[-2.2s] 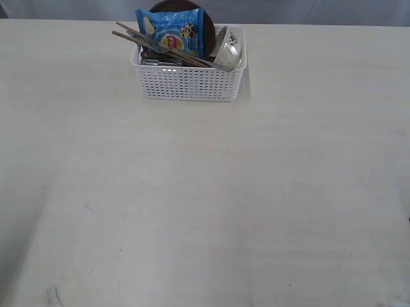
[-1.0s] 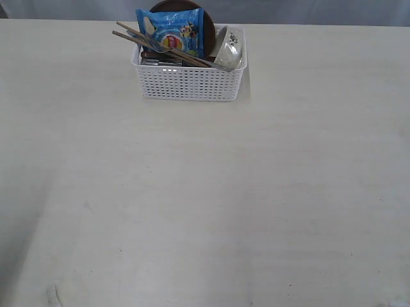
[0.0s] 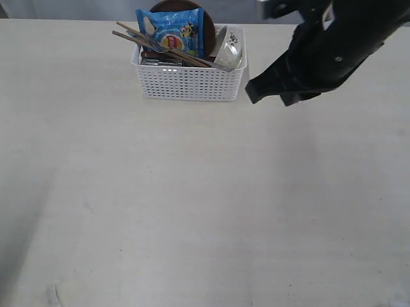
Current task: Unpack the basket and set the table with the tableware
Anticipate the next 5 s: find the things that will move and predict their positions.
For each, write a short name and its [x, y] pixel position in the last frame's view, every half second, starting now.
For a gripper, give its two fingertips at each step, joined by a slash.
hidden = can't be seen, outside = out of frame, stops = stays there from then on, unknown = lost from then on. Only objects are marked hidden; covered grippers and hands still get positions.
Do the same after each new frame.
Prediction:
silver fork: [186, 55] [186, 55] [186, 55] [186, 55] [186, 55] [186, 45] [179, 30] [140, 81] [115, 130] [118, 146] [113, 145]
robot's right gripper: [288, 97]/[288, 97] [260, 68]/[260, 68] [187, 16]/[187, 16] [177, 62]/[195, 51] [171, 54]/[188, 41] [177, 56]/[178, 55] [173, 29]/[175, 28] [108, 104]/[111, 103] [117, 124]/[119, 124] [120, 141]/[123, 141] [114, 135]/[117, 135]

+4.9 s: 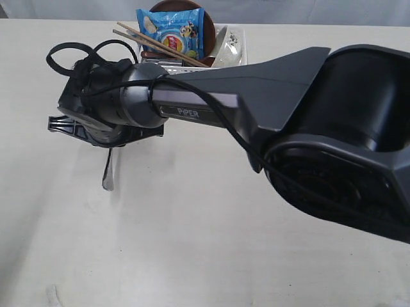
robot's right gripper: [112, 137]/[115, 137] [119, 138]/[121, 138] [114, 139]/[120, 140] [99, 139]/[123, 142] [76, 94]/[104, 91] [182, 12]/outside [223, 10]/[246, 6] [174, 33]/[200, 26] [162, 37]/[185, 23] [163, 47]/[186, 36] [155, 48]/[178, 36]

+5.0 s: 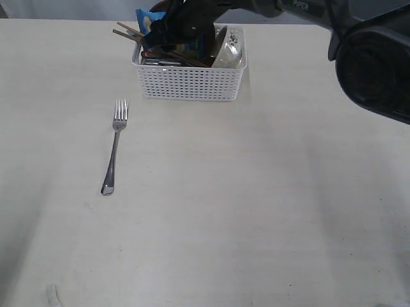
silver table knife: [170, 52] [170, 52] [170, 52] [170, 52] [170, 52] [170, 52] [175, 57] [188, 70] [202, 83] [207, 88] [208, 89]
wooden chopstick: [164, 45] [164, 45] [164, 45] [164, 46] [164, 46] [164, 46] [170, 51] [184, 64] [199, 76] [205, 81] [206, 82]
wooden chopstick: [161, 49] [161, 49] [161, 49] [161, 49] [161, 49] [161, 49] [166, 54] [181, 66] [195, 78] [201, 84] [201, 85]
white plastic basket: [190, 65] [190, 65] [190, 65] [190, 65] [190, 65] [190, 65] [195, 72] [209, 88] [222, 104] [228, 110] [229, 111]
blue chip bag: [171, 36] [171, 36] [171, 36] [171, 36] [171, 36] [171, 36] [178, 41] [194, 55] [211, 69] [218, 75] [219, 75]
brown round plate: [180, 31] [180, 31] [180, 31] [180, 31] [180, 31] [180, 31] [187, 37] [206, 53] [224, 68] [232, 75] [233, 75]
white patterned bowl: [227, 49] [227, 49] [227, 49] [227, 49] [227, 49] [227, 49] [232, 58] [244, 80] [257, 102] [262, 111] [263, 113]
reddish-brown wooden spoon: [178, 59] [178, 59] [178, 59] [178, 59] [178, 59] [178, 59] [183, 64] [195, 78] [207, 92] [213, 98] [214, 99]
steel cup: [163, 68] [163, 68] [163, 68] [163, 68] [163, 68] [163, 68] [167, 73] [178, 86] [189, 99] [194, 105] [195, 106]
robot's right gripper: [155, 48]/[178, 36] [141, 55]/[164, 41] [143, 53]/[163, 42] [142, 58]/[164, 44] [123, 75]/[144, 60] [160, 65]/[180, 46] [185, 87]/[198, 73] [200, 82]/[201, 81] [214, 121]/[215, 120] [211, 130]/[225, 116] [186, 84]/[206, 71]

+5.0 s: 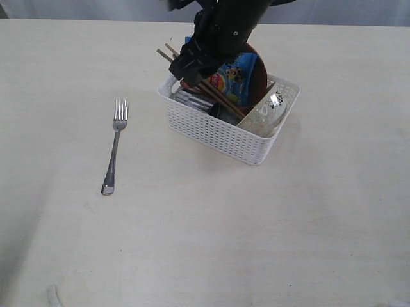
wooden chopstick: [206, 82] [206, 82] [204, 78] [220, 62] [236, 45] [252, 29] [295, 80] [338, 132] [353, 152] stops
wooden chopstick: [201, 85] [201, 85] [199, 80] [216, 63] [233, 46] [250, 29] [293, 80] [336, 132] [348, 153] [341, 152] [336, 152]
robot's right gripper: [186, 84]/[206, 71] [187, 86]/[206, 74] [185, 83]/[203, 71] [191, 80]/[198, 76] [178, 50]/[186, 46] outside [355, 98]/[365, 99] [346, 125]/[355, 125] [339, 133]/[353, 134] [322, 78]/[355, 83] [212, 46]/[243, 40]

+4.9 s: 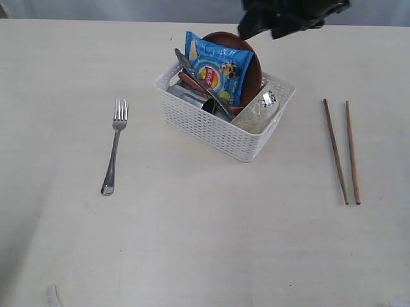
silver table knife: [206, 86] [205, 86] [203, 85] [205, 85] [208, 83] [240, 50] [253, 42] [187, 75] [121, 108] [73, 140] [67, 151]
robot's right gripper: [239, 34]/[270, 34] [171, 75]/[201, 66] [155, 65]/[184, 58] [181, 77]/[208, 65] [189, 77]/[200, 71] outside [305, 7]/[319, 6] [254, 54]/[266, 55] [110, 68]/[127, 69] [40, 99]/[56, 102] [61, 123]/[76, 125]

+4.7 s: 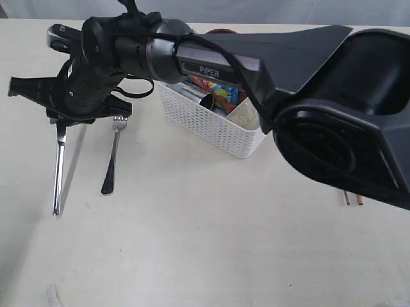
silver table knife: [61, 152] [72, 151] [82, 149] [92, 148] stops
robot's right gripper: [51, 118]/[66, 121] [68, 125]/[82, 127] [84, 121]/[97, 124] [88, 121]/[101, 124] [89, 119]/[102, 122] [86, 117]/[103, 120] [69, 97]/[88, 100] [63, 100]/[63, 100] [75, 124]/[75, 124] [81, 123]/[81, 123] [89, 121]/[89, 121]

